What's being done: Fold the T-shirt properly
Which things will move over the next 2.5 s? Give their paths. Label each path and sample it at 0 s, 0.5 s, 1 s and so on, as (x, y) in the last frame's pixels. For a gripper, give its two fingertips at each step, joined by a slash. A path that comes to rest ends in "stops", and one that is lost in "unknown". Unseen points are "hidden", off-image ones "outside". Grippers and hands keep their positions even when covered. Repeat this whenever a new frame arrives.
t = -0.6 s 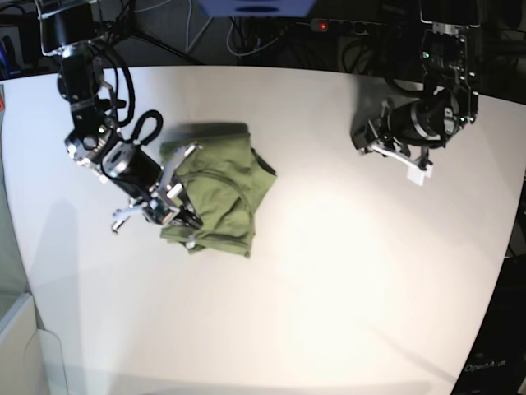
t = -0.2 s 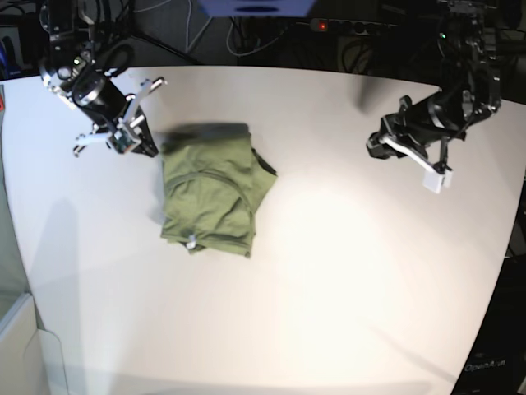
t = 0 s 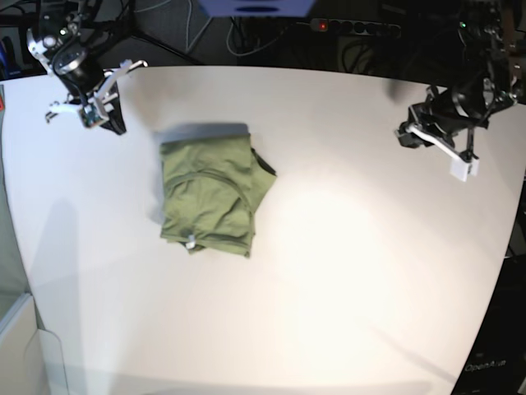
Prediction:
robot's left gripper: (402, 145)/(401, 145) (419, 76)/(418, 76) (373, 32)/(372, 31) (364, 10)/(363, 10) (342, 16)/(341, 16) (334, 43)/(333, 43)
robot's right gripper: (125, 137)/(124, 137) (114, 74)/(113, 75) (117, 38)/(116, 39) (123, 18)/(122, 18) (149, 26)/(148, 26) (156, 29)/(155, 29)

